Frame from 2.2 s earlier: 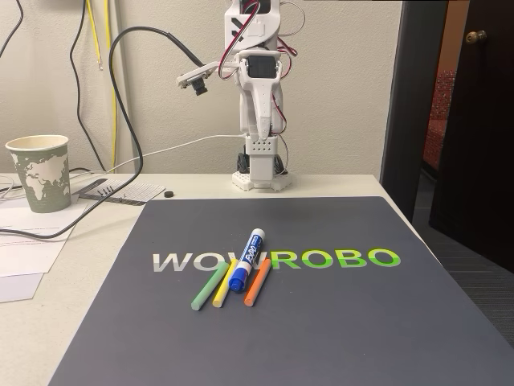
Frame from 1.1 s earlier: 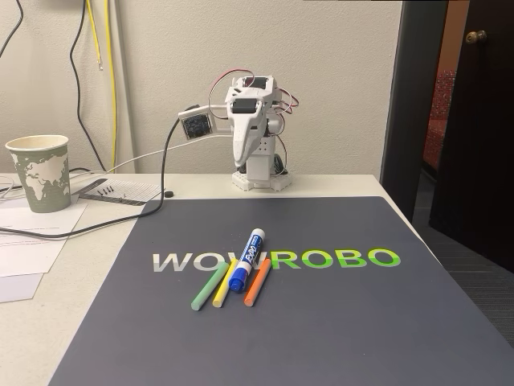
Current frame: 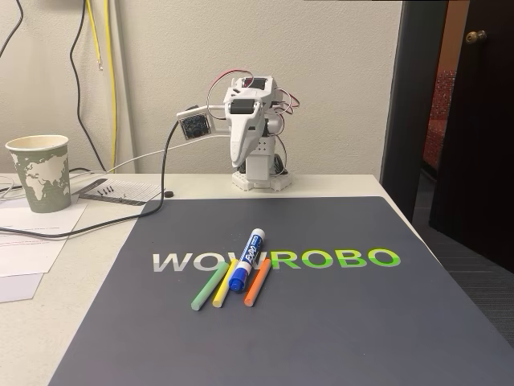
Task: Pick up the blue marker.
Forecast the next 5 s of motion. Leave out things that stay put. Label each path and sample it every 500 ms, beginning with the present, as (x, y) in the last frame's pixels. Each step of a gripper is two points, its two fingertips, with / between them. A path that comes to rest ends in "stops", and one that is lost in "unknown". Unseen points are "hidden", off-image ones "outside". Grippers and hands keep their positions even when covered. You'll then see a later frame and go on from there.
gripper: (235, 168)/(235, 168) (235, 172)/(235, 171) (234, 177)/(234, 176) (234, 179)/(234, 179) (242, 160)/(242, 160) (244, 175)/(244, 175) (254, 188)/(258, 187) (256, 194)/(269, 194) (256, 201)/(279, 203) (259, 203)/(282, 206) (260, 193)/(285, 196)

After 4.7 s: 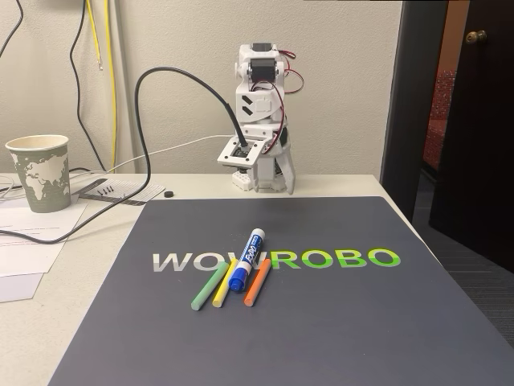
gripper: (260, 196)/(284, 199) (260, 193)/(286, 196) (261, 177)/(287, 179) (257, 184)/(285, 185) (246, 205)/(275, 207) (245, 215)/(275, 218) (246, 218)/(275, 223) (248, 219)/(276, 225) (247, 214)/(276, 220) (250, 204)/(278, 210) (250, 213)/(280, 218)

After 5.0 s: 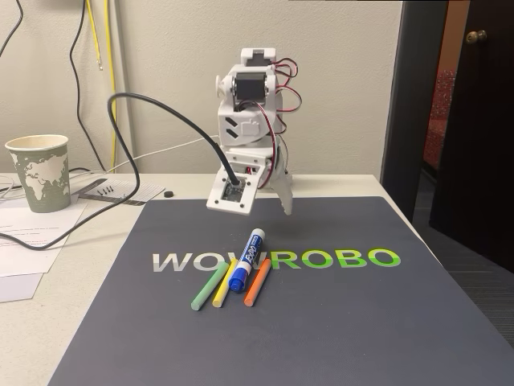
gripper: (250, 213)/(280, 218) (250, 218)/(281, 223) (248, 229)/(275, 232) (246, 237)/(271, 240) (245, 236)/(271, 240) (243, 239)/(270, 242) (247, 240)/(270, 243) (248, 241)/(267, 244) (248, 243)/(267, 245) (248, 245)/(267, 247) (251, 249)/(268, 252)

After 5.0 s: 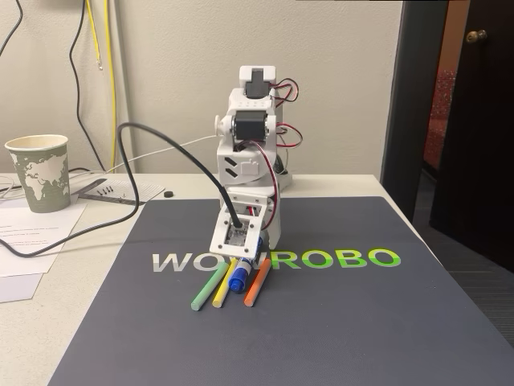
blue marker: (247, 260) (247, 260) (250, 261) (252, 261) (253, 261) (253, 261) (253, 262) (252, 262) (251, 257) (245, 224) (236, 162)
orange chalk stick: (258, 282) (258, 282) (258, 282) (258, 282) (258, 282) (258, 282) (287, 283) (337, 285) (381, 287) (402, 288) (400, 288)
gripper: (251, 249)/(268, 252) (251, 245)/(268, 247) (251, 238)/(268, 240) (255, 252)/(273, 255) (256, 253)/(273, 255) (256, 253)/(273, 255) (256, 253)/(270, 255) (256, 252)/(263, 253) (255, 252)/(263, 253) (248, 226)/(257, 227) (241, 181)/(250, 180)

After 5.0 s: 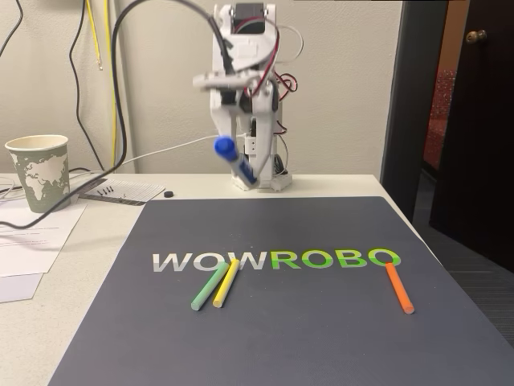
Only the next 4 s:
blue marker: (236, 162) (239, 102) (257, 96) (264, 96) (266, 101) (266, 107) stops
gripper: (241, 181)/(250, 180) (242, 131)/(251, 130) (260, 121)/(268, 120) (267, 117)/(275, 116) (269, 121)/(276, 120) (268, 126)/(276, 125) stops

